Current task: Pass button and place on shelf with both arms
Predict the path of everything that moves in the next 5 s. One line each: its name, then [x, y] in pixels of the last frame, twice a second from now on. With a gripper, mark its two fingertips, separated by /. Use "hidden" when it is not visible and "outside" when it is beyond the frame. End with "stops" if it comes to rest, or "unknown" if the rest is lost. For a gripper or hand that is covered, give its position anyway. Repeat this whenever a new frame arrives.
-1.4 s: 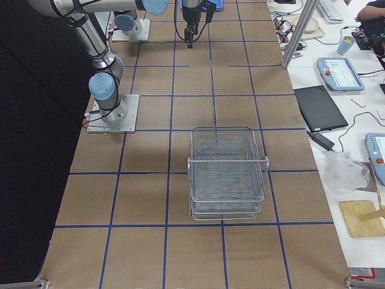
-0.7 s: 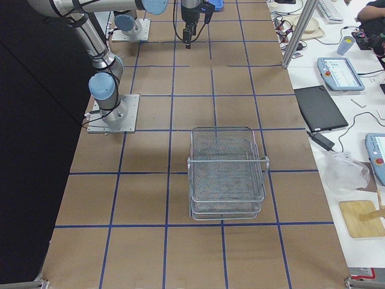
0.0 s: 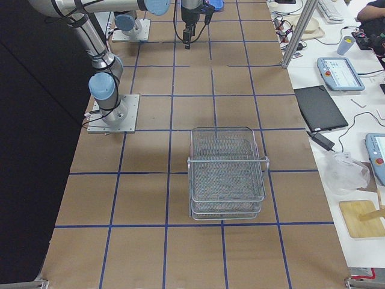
robot's left gripper: outside outside outside outside outside outside outside/[200, 3] outside/[199, 4] [201, 1]/[199, 5] [201, 1]/[200, 3] outside
robot's right gripper: [193, 37]/[188, 49] [189, 43]/[184, 55] [187, 44]/[182, 56] [187, 44]/[182, 56] [190, 44]/[185, 56] [193, 45]/[188, 57] [193, 45]/[188, 57] [193, 45]/[188, 57] [197, 39]/[185, 49] [202, 30]/[187, 40] [205, 20]/[189, 29]

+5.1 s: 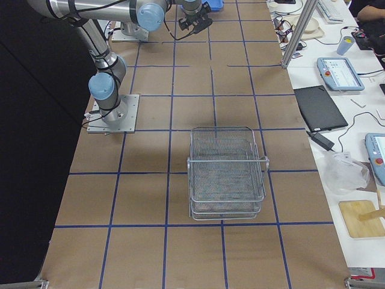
robot's left gripper: outside [201, 1]/[198, 2] [194, 10]/[189, 11] [192, 18]/[186, 18] [191, 22]/[186, 22] [193, 25]/[187, 25] stops
robot's right gripper: [205, 18]/[189, 28] [207, 18]/[191, 27] [213, 26]/[195, 32] [215, 29]/[197, 34] [215, 33]/[198, 37] [207, 34]/[189, 36] [204, 28]/[186, 30] [204, 29]/[187, 31] [199, 27]/[183, 29] [197, 30]/[180, 31] [197, 30]/[181, 31]

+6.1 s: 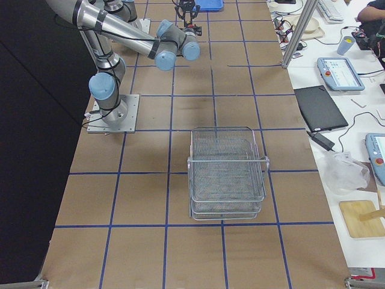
red push button: [189, 27] [189, 27] [189, 26] [189, 25] [189, 24] hidden hidden hidden [207, 101] [215, 122] [217, 132]
robot's left gripper: [191, 26]/[186, 26] [191, 26]/[186, 26] [192, 26]/[186, 26] [194, 25]/[185, 25] [196, 23]/[183, 24] [202, 14]/[187, 17] [209, 4]/[198, 9] outside/[209, 0] outside outside outside
robot's right gripper: [195, 26]/[179, 27] [194, 26]/[180, 27] [191, 26]/[183, 26] [192, 24]/[185, 25] [194, 26]/[188, 26] [198, 35]/[191, 36] [203, 45]/[197, 49] [202, 72]/[199, 77] [207, 98]/[206, 104] [216, 120]/[216, 126] [222, 130]/[222, 137]

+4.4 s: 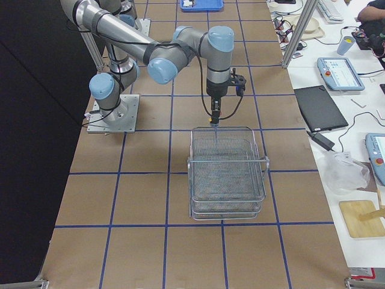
red push button: [214, 120] [217, 129] [219, 139] [219, 143] [217, 142] [215, 141] stops
robot's right gripper: [214, 116]/[214, 122] [222, 128]/[222, 135] [222, 133]/[222, 139] [221, 135]/[220, 143] [221, 132]/[220, 146] [214, 118]/[212, 134] [208, 88]/[205, 103] [204, 58]/[200, 71] [187, 41]/[184, 54] [189, 36]/[187, 49] [197, 38]/[195, 50]

